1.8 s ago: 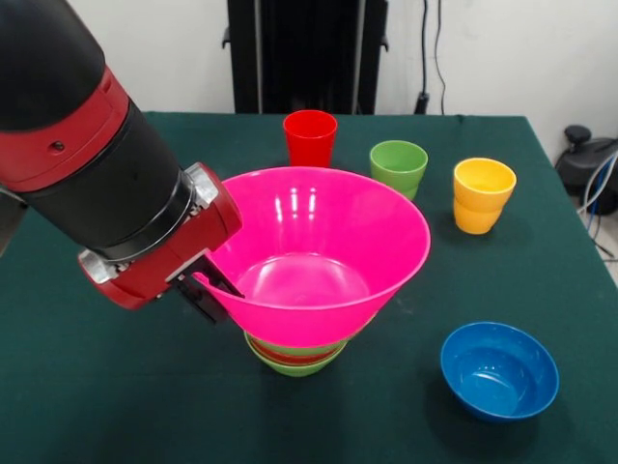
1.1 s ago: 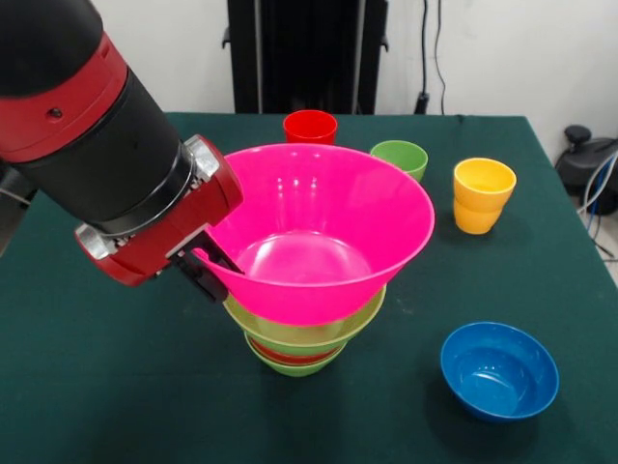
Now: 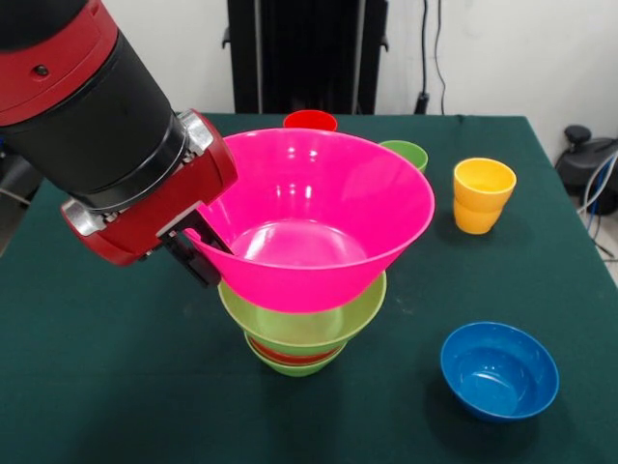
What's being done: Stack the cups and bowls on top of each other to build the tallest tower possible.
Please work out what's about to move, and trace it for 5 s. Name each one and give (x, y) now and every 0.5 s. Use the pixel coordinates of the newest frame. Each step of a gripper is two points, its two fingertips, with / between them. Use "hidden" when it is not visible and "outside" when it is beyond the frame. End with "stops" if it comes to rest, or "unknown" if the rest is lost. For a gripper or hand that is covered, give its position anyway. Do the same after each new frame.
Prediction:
large pink bowl: (310, 221) (310, 221) (312, 220) (317, 218) (323, 216) (325, 214) (325, 216) (324, 219) (321, 221) (319, 224) (318, 225)
gripper: (228, 269)/(228, 269) (228, 269)/(228, 269) (230, 269)/(230, 269) (237, 268)/(237, 268) (250, 265)/(250, 265) (254, 264)/(254, 264) (253, 266)/(253, 266) (253, 269)/(253, 269) (250, 271)/(250, 271) (248, 273)/(248, 273) (246, 274)/(246, 274)

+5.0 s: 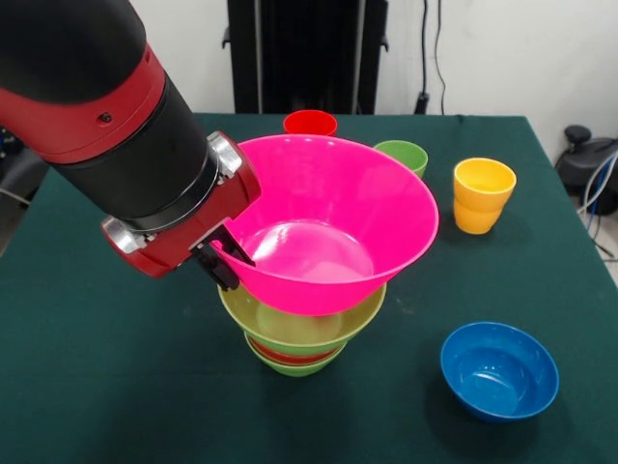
large pink bowl: (318, 225) (317, 226) (312, 229) (305, 229) stops
gripper: (246, 274)/(246, 274) (245, 274)/(245, 274) (238, 276)/(238, 276) stops

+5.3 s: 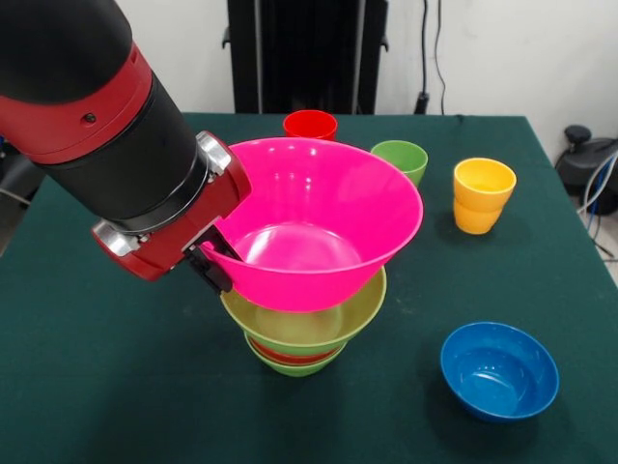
large pink bowl: (307, 225) (308, 225) (312, 236) (316, 244) (317, 246) (317, 246) (317, 244) (321, 236) (321, 233) (321, 234) (318, 253)
gripper: (238, 276)/(238, 276) (240, 275)/(240, 275) (244, 287)/(244, 287) (248, 294)/(248, 294) (249, 294)/(249, 294) (249, 294)/(249, 294) (249, 293)/(249, 293) (260, 286)/(260, 286) (262, 283)/(262, 283) (261, 285)/(261, 285) (262, 304)/(262, 304)

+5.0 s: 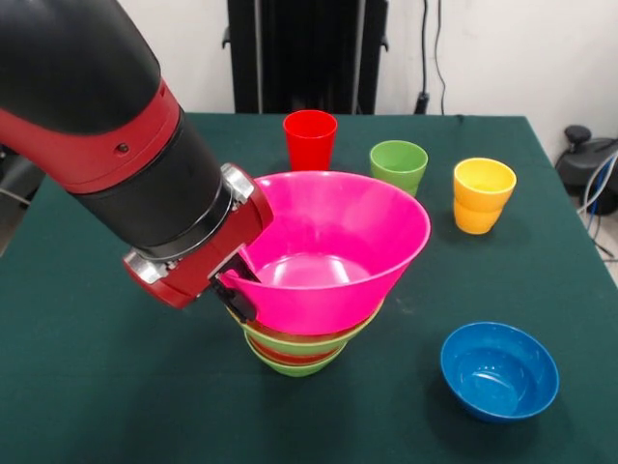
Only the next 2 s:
gripper: (262, 304)/(262, 304) (264, 309)/(264, 309) (262, 310)/(262, 310) (260, 311)/(260, 311) (274, 296)/(242, 327)

